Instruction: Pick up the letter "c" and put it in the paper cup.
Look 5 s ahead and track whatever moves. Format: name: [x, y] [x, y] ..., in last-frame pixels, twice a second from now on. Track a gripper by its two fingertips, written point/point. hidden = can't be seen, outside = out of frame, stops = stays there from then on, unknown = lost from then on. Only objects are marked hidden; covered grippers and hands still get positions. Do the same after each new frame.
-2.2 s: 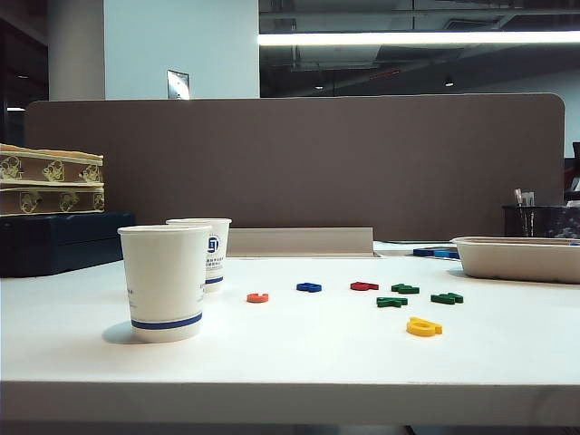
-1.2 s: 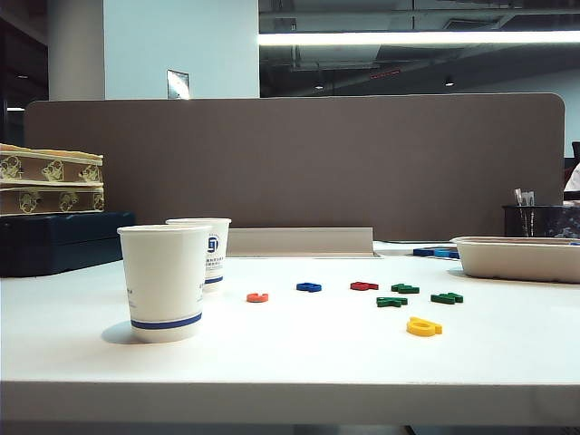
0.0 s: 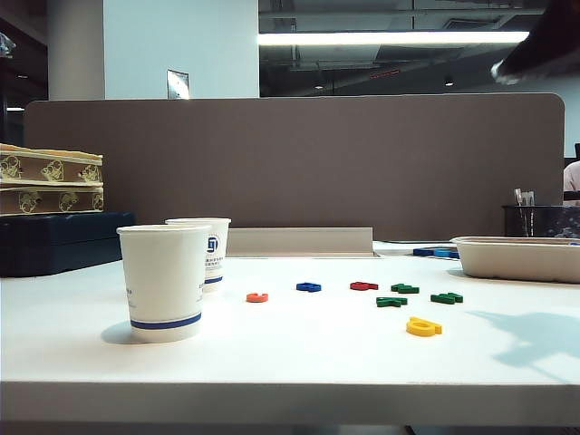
robot's left gripper: [8, 49]/[12, 49] [51, 123]/[55, 123] [69, 114]/[73, 115] [81, 159]/[84, 160] [81, 165]/[84, 166] [85, 187]/[88, 188] [97, 196]/[100, 197] [98, 193]/[101, 194] stops
robot's right gripper: [500, 69]/[504, 71] [429, 117]/[435, 119] [398, 154]/[405, 157] [324, 177]/[336, 181] [300, 228]/[312, 229] [291, 248]/[306, 249] [262, 261]/[277, 261] [259, 284]/[275, 281] [260, 296]/[275, 291] [251, 289]/[267, 285] [251, 297]/[266, 293]

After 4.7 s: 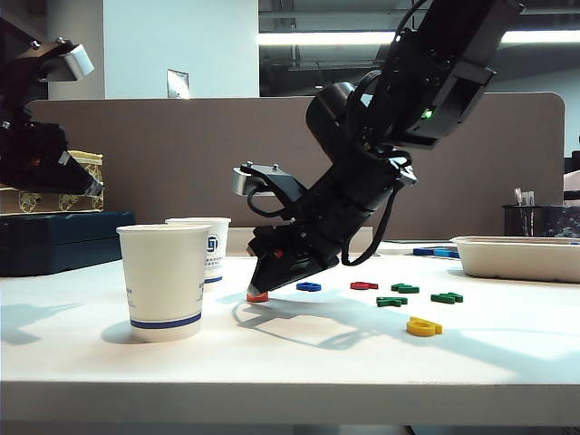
orange letter c: [257, 297] [257, 297] [257, 297] [257, 297] [258, 297] [260, 288] [261, 249] [253, 224] [238, 195] [179, 188] [161, 193]
robot's right gripper: [251, 291]/[267, 287] [250, 297]/[266, 293] [251, 297]/[265, 293] [251, 297]/[263, 294] [251, 297]/[263, 294] [254, 289]/[266, 286] [254, 249]/[266, 247] [256, 225]/[268, 224] [233, 193]/[245, 195] [175, 179]/[189, 185] [151, 184]/[167, 190]

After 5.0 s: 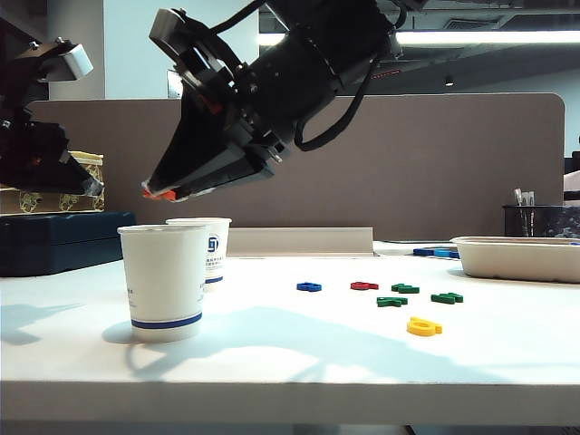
robot's left gripper: [98, 190]/[102, 191] [102, 190]/[105, 191] [102, 190]/[105, 191] [93, 155]/[96, 156] [61, 123]/[64, 124] [30, 116]/[33, 116] outside outside outside outside outside
robot's right gripper: [153, 185]/[168, 191] [159, 190]/[175, 195] [156, 191]/[177, 198] [186, 197]/[206, 203] [252, 194]/[257, 195] [290, 149]/[293, 149] [315, 95]/[316, 95] [375, 59]/[375, 59] [463, 3]/[464, 3] outside outside

